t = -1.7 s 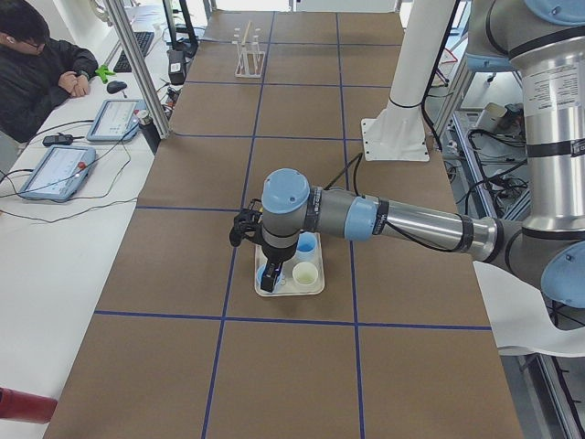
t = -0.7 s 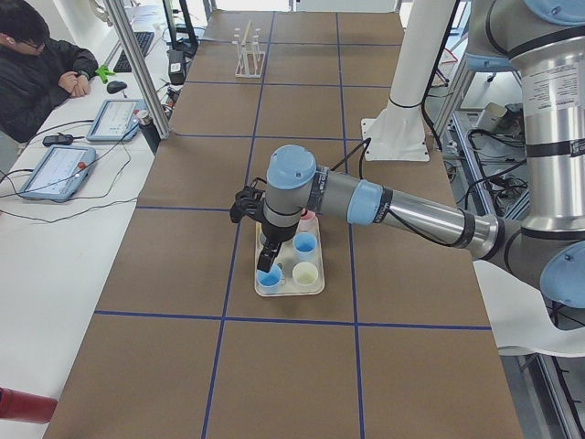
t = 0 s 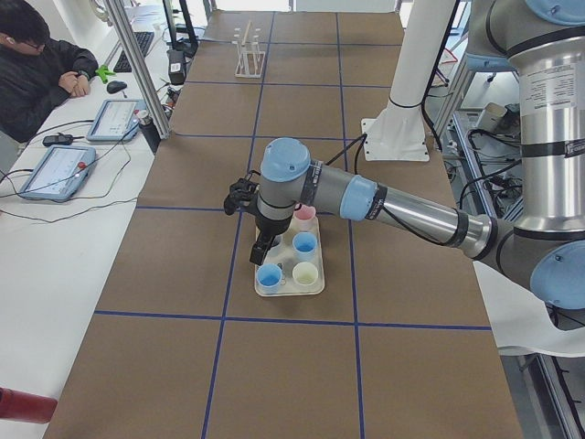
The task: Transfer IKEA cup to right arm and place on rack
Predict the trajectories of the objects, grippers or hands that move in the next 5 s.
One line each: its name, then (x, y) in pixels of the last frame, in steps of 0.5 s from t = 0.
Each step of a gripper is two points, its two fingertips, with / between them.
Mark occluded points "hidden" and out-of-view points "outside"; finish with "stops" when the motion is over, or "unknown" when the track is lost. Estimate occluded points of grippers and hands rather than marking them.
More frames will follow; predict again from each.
light blue cup: (269, 278) (269, 278) (269, 278) (269, 278) (269, 278) (269, 278) (269, 278) (269, 278) (269, 278) (268, 277) (256, 260)
robot's left gripper: (259, 262)/(274, 234) (246, 250)/(263, 224) (218, 215)/(240, 193) (211, 202)/(236, 184) (223, 232)/(248, 214) (233, 272)/(256, 253) (239, 284)/(260, 265) (244, 290)/(264, 272) (250, 291)/(266, 278) (257, 285)/(261, 281) (256, 275)/(256, 275)
robot's right gripper: outside outside (289, 3)/outside (291, 16)/(285, 13) (289, 28)/(285, 25) (289, 39)/(284, 35) stops

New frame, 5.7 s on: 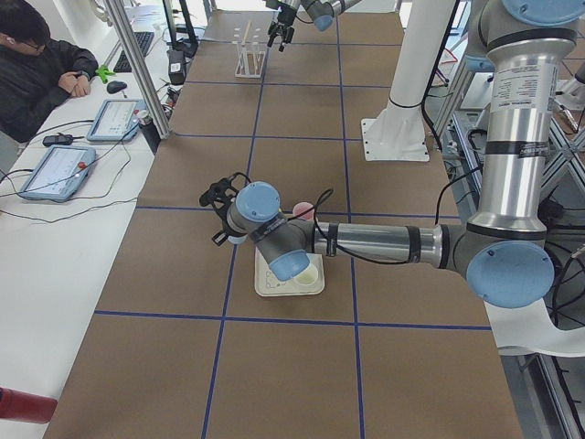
light blue cup: (237, 233) (255, 180) (273, 126) (289, 83) (292, 82) (294, 84) (296, 87) (297, 91) stops
robot's left gripper: (227, 233)/(228, 232) (252, 163)/(252, 162) (281, 118)/(282, 118) (290, 93)/(290, 93) (293, 92)/(293, 91) (296, 95)/(296, 94) (298, 100)/(298, 100) (299, 103)/(299, 102) (301, 105)/(301, 104) (302, 105)/(302, 104) (301, 106)/(302, 100)
robot's right gripper: (281, 52)/(270, 48) (283, 68)/(271, 63) (296, 87)/(281, 82) (309, 98)/(292, 92) (313, 100)/(294, 95) (313, 100)/(294, 95) (312, 100)/(294, 94) (313, 100)/(294, 95) stops

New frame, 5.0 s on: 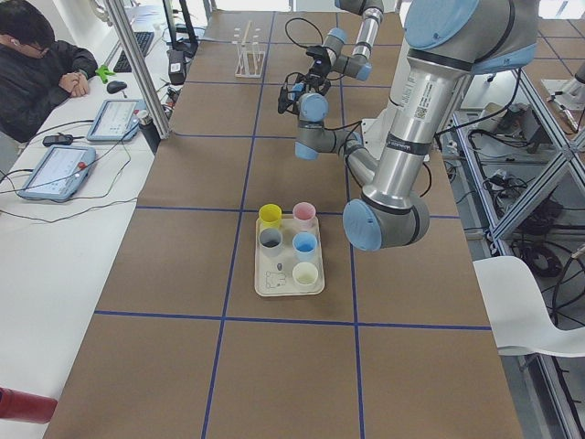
light blue cup: (298, 91) (294, 92) (284, 91) (267, 69) (256, 40) (247, 21) (237, 13) (235, 15) (237, 22) (237, 25) (237, 28)
robot's left gripper: (300, 107)/(302, 98) (285, 118)/(291, 95) (260, 147)/(269, 124) (239, 180)/(254, 159) (236, 191)/(253, 170) stops
robot's right gripper: (311, 102)/(297, 98) (309, 101)/(295, 97) (294, 98)/(282, 92) (277, 76)/(267, 67) (265, 43)/(253, 35) (251, 12)/(238, 6) (239, 7)/(227, 4) (243, 13)/(230, 11) (245, 19)/(232, 18) (244, 22)/(232, 21) (244, 24)/(232, 23)

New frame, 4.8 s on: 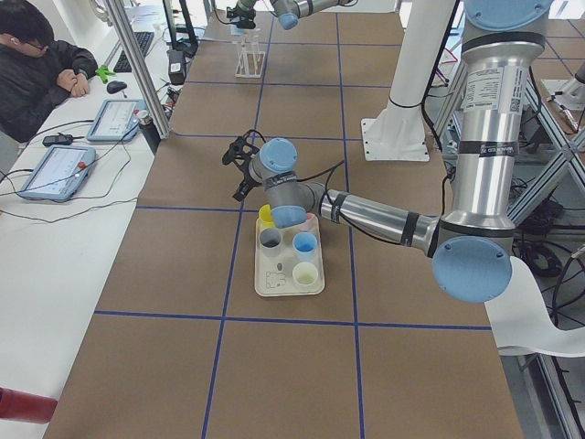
light blue cup: (237, 27) (236, 29) (236, 32) (236, 36) (237, 40) stops
robot's left gripper: (239, 193)/(255, 172) (239, 193)/(255, 172) (239, 193)/(255, 172) (239, 194)/(255, 173) (238, 195)/(254, 173) (233, 206)/(249, 185) (233, 226)/(249, 207) (246, 242)/(261, 224) (255, 252)/(270, 235) (263, 247)/(267, 243) (257, 244)/(258, 243)
robot's right gripper: (245, 23)/(232, 22) (244, 25)/(232, 24) (243, 26)/(231, 26) (245, 26)/(229, 25) (244, 25)/(227, 23) (250, 31)/(233, 23) (260, 40)/(245, 28) (268, 47)/(254, 36) stops

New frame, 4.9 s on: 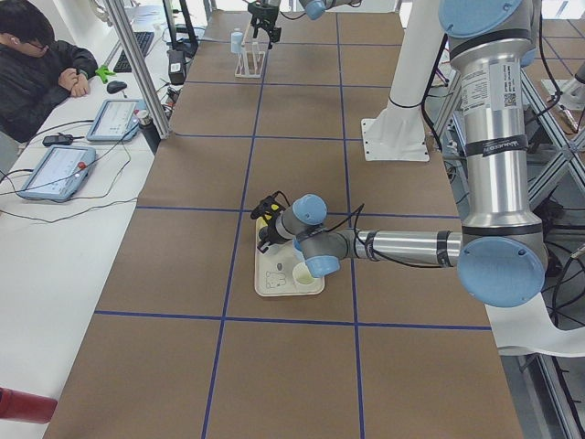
grey cup: (270, 241) (244, 230) (255, 168) (271, 108) (286, 85) (289, 82) (289, 84) (291, 86) (292, 89) stops
robot's left gripper: (262, 244)/(262, 244) (233, 230)/(233, 230) (242, 174)/(242, 174) (273, 117)/(274, 116) (291, 92)/(291, 91) (288, 89)/(288, 88) (287, 96)/(287, 95) (289, 98)/(289, 97) (292, 98)/(292, 98) (292, 104)/(292, 104) (293, 104)/(293, 103)
robot's right gripper: (270, 50)/(257, 40) (274, 56)/(259, 47) (277, 72)/(262, 64) (283, 90)/(267, 82) (293, 101)/(276, 94) (305, 105)/(287, 98) (309, 103)/(291, 96) stops

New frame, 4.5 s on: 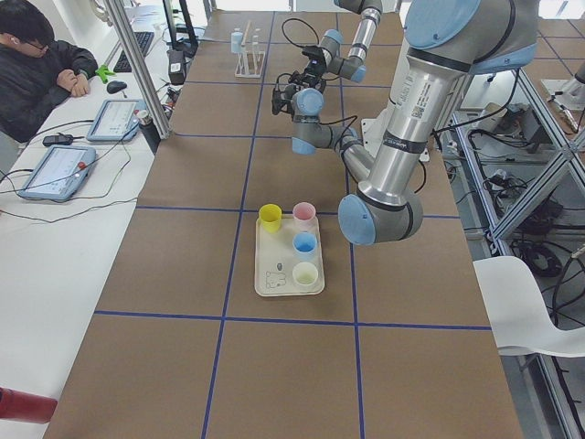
grey cup: (293, 91) (294, 91) (294, 91) (294, 91) (290, 89) (277, 83) (265, 74) (253, 50) (242, 27) (238, 21) (238, 26)
robot's left gripper: (292, 104)/(292, 104) (293, 104)/(293, 103) (293, 102)/(293, 102) (293, 105)/(294, 101) (289, 121)/(292, 101) (269, 153)/(277, 130) (254, 187)/(267, 165) (246, 214)/(264, 193) (248, 219)/(266, 198) stops
robot's right gripper: (309, 100)/(291, 94) (308, 100)/(291, 94) (308, 100)/(291, 94) (308, 98)/(294, 94) (304, 103)/(291, 98) (289, 102)/(278, 95) (273, 80)/(264, 71) (262, 56)/(252, 45) (252, 23)/(239, 15) (246, 15)/(232, 11) (241, 21)/(228, 19)

